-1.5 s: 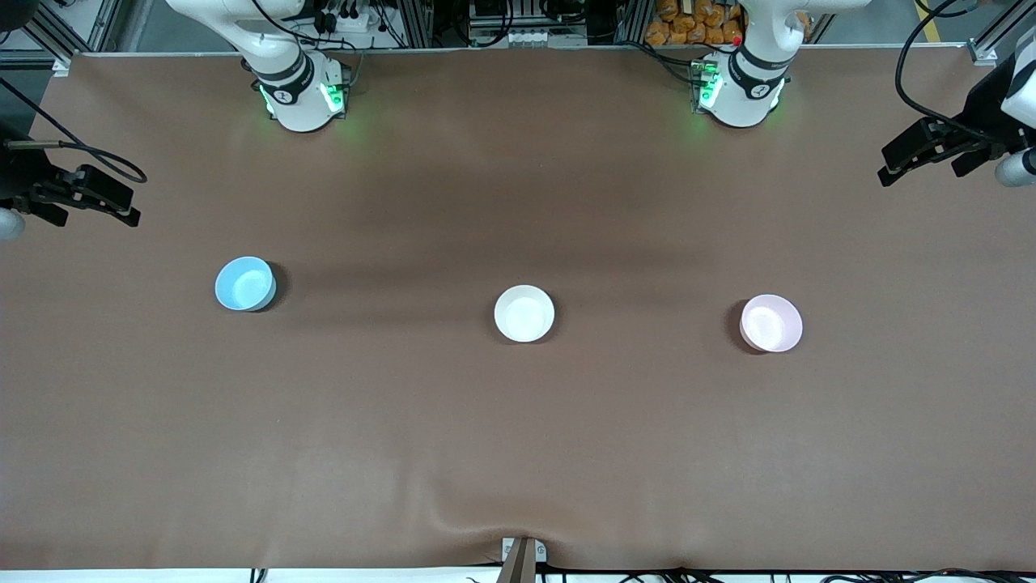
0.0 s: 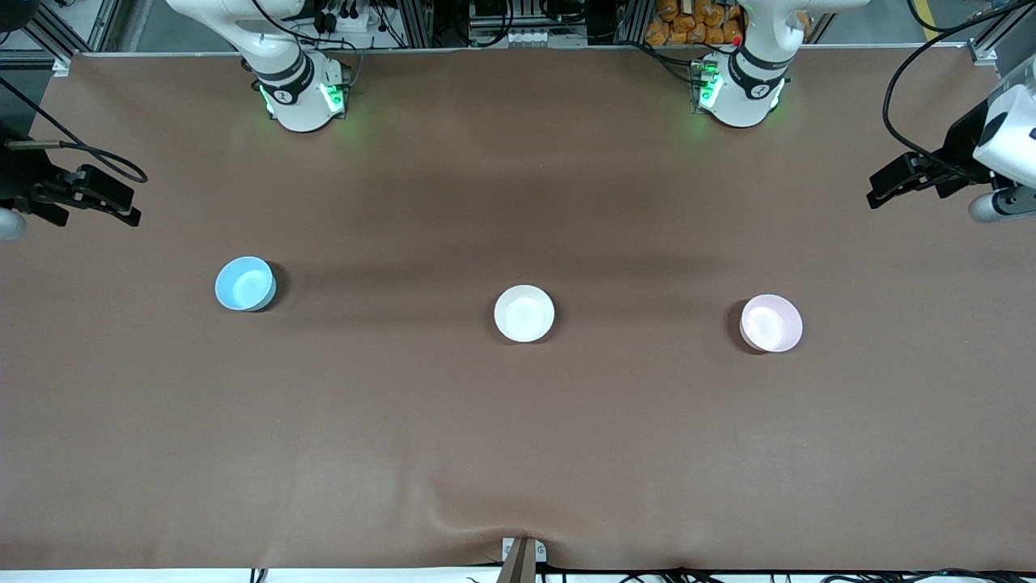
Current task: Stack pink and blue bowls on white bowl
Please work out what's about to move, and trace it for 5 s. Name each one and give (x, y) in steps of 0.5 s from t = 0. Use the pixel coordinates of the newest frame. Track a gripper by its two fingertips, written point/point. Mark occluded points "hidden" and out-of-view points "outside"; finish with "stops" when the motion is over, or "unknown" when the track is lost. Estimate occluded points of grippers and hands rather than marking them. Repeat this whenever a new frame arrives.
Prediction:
pink bowl: (771, 324) (771, 324) (771, 324) (771, 324) (771, 324) (771, 324) (771, 322) (741, 323) (683, 327) (625, 320) (567, 312)
robot's left gripper: (873, 203)/(935, 193) (851, 232)/(909, 223) (831, 268)/(882, 258) (810, 307)/(856, 296) (790, 316)/(831, 305) (786, 319)/(817, 311) (788, 316)/(796, 315) (776, 326)/(778, 326) (712, 332)/(714, 332) (610, 312)/(611, 312) (554, 300)/(556, 300)

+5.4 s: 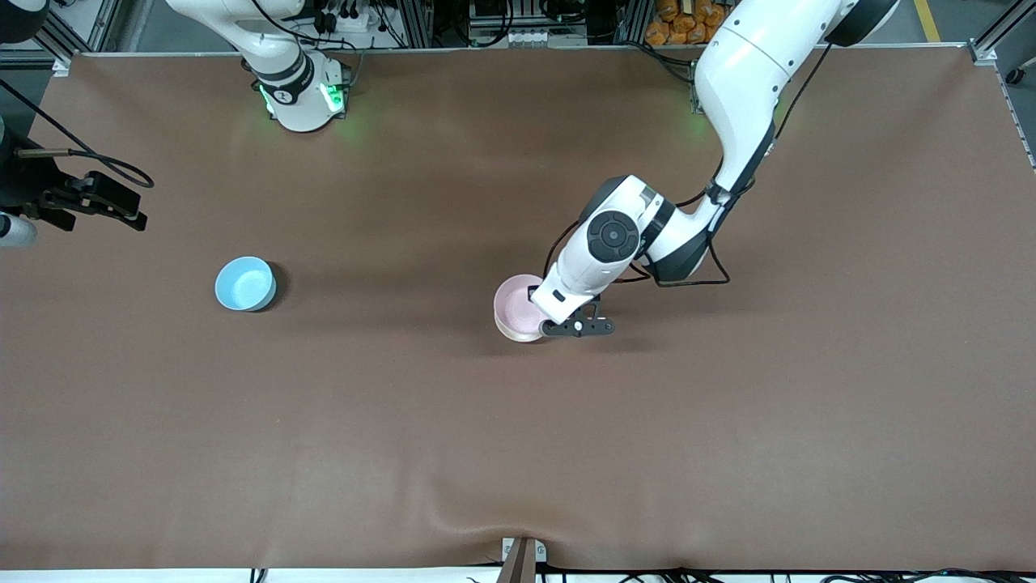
blue bowl: (246, 283) (246, 283) (246, 283) (246, 283) (246, 283) (246, 283) (246, 283) (246, 283) (246, 283) (254, 288) (274, 299)
robot's left gripper: (549, 303)/(551, 303) (544, 304)/(553, 304) (575, 315)/(617, 310) (748, 271)/(803, 254) (844, 235)/(901, 216) (880, 236)/(940, 219) (874, 234)/(933, 218) (868, 232)/(928, 217) (862, 230)/(922, 215) (855, 230)/(916, 216) (848, 230)/(908, 217)
robot's right gripper: (76, 225)/(142, 224) (77, 225)/(143, 225) (72, 229)/(137, 230) (63, 255)/(124, 253) (101, 273)/(152, 275) (146, 284)/(191, 281) (175, 284)/(207, 281) (188, 287)/(216, 285) (210, 289)/(220, 288) (218, 290)/(219, 290) (245, 301)/(246, 301)

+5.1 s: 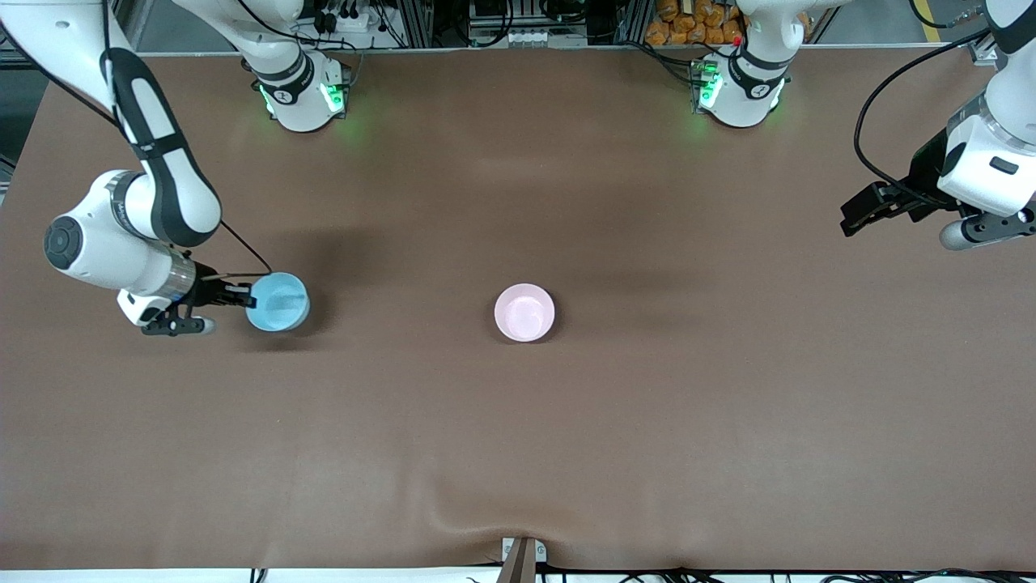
blue bowl: (277, 301) (357, 312) (449, 301) (508, 300) (522, 302) (523, 309) stops
robot's left gripper: (847, 230)/(907, 217) (843, 227)/(904, 214) (844, 227)/(904, 214) (844, 240)/(903, 227) (841, 242)/(900, 229) (838, 242)/(897, 229) (837, 242)/(896, 229) (837, 242)/(896, 229) (836, 242)/(895, 229) (835, 242)/(893, 229) (827, 240)/(886, 228)
robot's right gripper: (251, 303)/(253, 303) (333, 312)/(334, 312) (426, 290)/(427, 290) (488, 287)/(489, 287) (500, 289)/(501, 290) (497, 295)/(498, 295) (495, 295)/(503, 301) (475, 295)/(509, 319) (399, 320)/(435, 350) (272, 301)/(317, 325) (162, 272)/(219, 281)

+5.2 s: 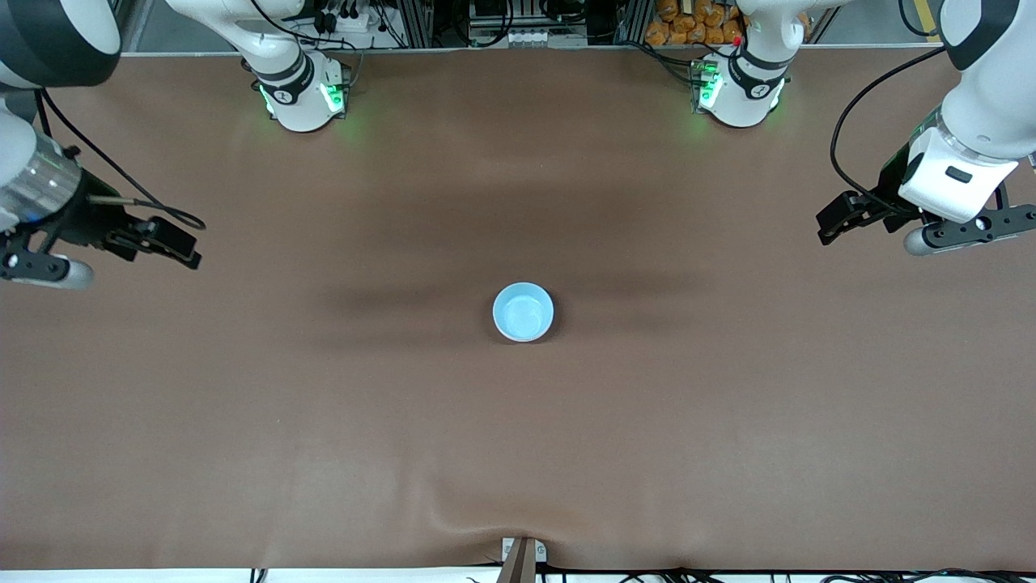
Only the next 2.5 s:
robot's left gripper: (825, 239)/(884, 228) (825, 239)/(884, 227) (831, 238)/(891, 226) (841, 226)/(902, 214) (801, 223)/(862, 214) (829, 224)/(893, 218)
robot's right gripper: (139, 257)/(197, 265) (101, 223)/(161, 226) (61, 223)/(126, 224) (73, 232)/(138, 232) stops

